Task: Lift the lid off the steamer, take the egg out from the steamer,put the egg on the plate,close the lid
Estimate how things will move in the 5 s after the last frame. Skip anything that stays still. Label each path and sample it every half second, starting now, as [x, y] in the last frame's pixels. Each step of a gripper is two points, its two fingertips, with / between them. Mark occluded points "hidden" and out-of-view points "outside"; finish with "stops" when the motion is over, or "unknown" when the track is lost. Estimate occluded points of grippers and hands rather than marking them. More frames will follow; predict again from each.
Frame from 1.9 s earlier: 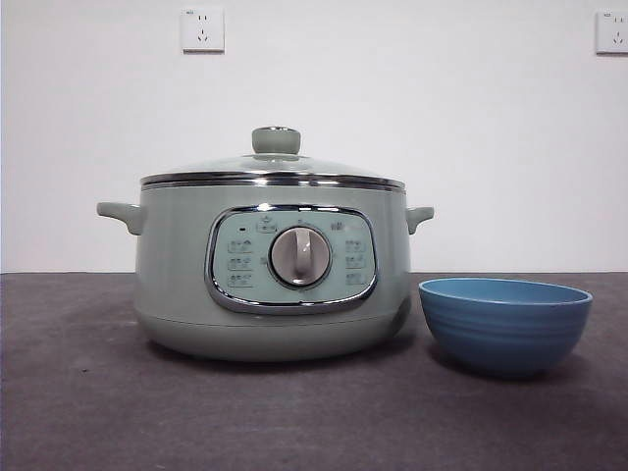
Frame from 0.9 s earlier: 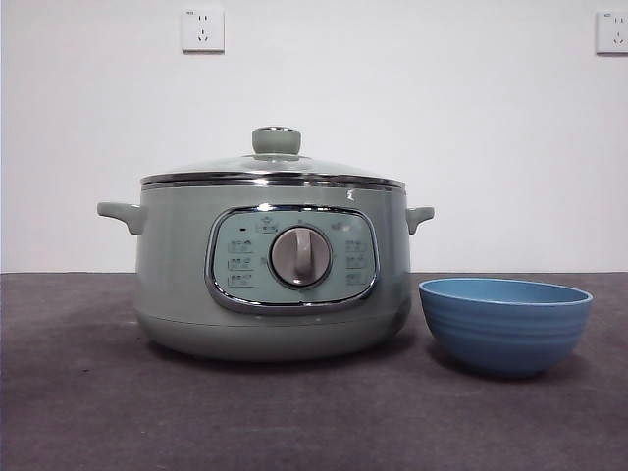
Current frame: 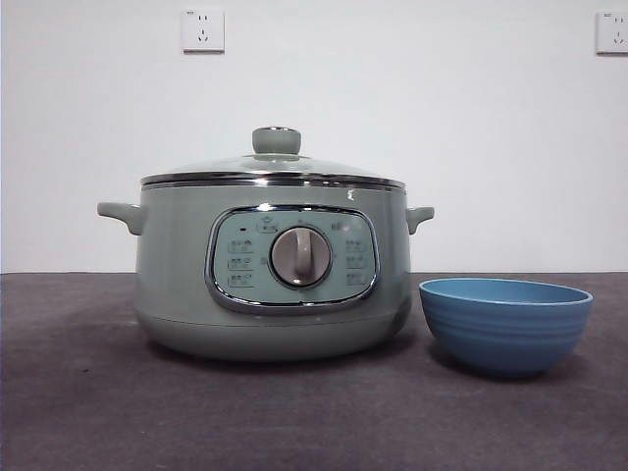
glass lid with green knob: [273, 163] [273, 163] [273, 163] [273, 163] [273, 163] [273, 163] [273, 163] [273, 163] [272, 160] [263, 116] [253, 51]
left gripper: outside outside outside [214, 57]/[273, 34] [247, 129]/[306, 109] [254, 158]/[312, 144] [256, 157]/[309, 149] [258, 154]/[305, 150] [257, 150]/[305, 146] [248, 89]/[297, 87] [238, 14]/[287, 11]

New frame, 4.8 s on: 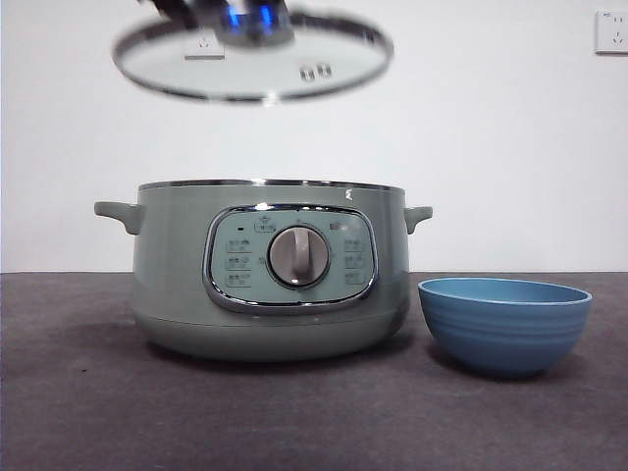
brown egg: hidden hidden hidden hidden hidden hidden hidden hidden [504, 140] [502, 280] hidden
right gripper: outside [503, 0]/[555, 14] [387, 15]/[458, 94] [258, 143]/[338, 171] [227, 247]/[306, 262] [232, 283]/[294, 294] [290, 224]/[335, 233] [401, 89]/[449, 104] [467, 149]/[520, 154] [463, 293]/[518, 293] [460, 331]/[514, 334]

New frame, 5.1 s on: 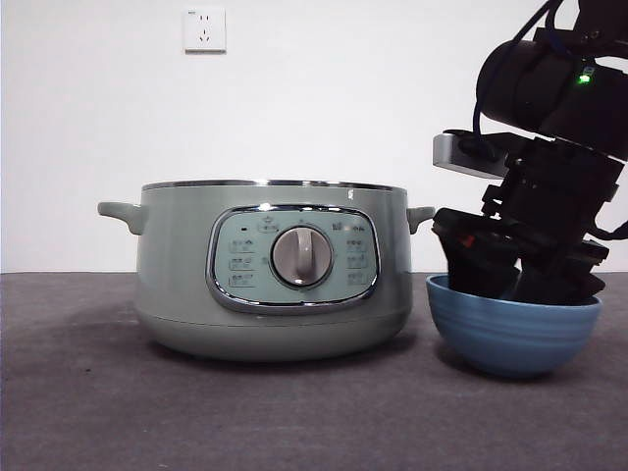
glass lid with green knob: hidden [170, 1] [218, 65] [254, 119] [262, 140] [264, 146] [271, 155] [278, 159] [274, 161] stops
left gripper: outside outside [208, 34]/[267, 31] [244, 96]/[293, 92] [252, 117]/[301, 114] [254, 124]/[302, 121] [255, 141]/[305, 137] [261, 148]/[310, 147] [257, 152]/[307, 150] [255, 153]/[306, 152] [247, 141]/[309, 128]
right gripper: [461, 336]/[515, 339] [441, 193]/[510, 208] outside outside outside outside outside outside outside outside outside

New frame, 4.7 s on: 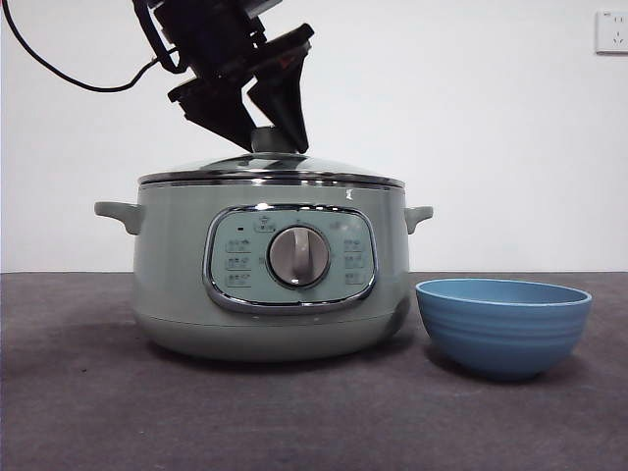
left gripper: [254, 153]/[306, 151] [243, 133]/[311, 115] outside outside outside outside outside outside outside outside outside

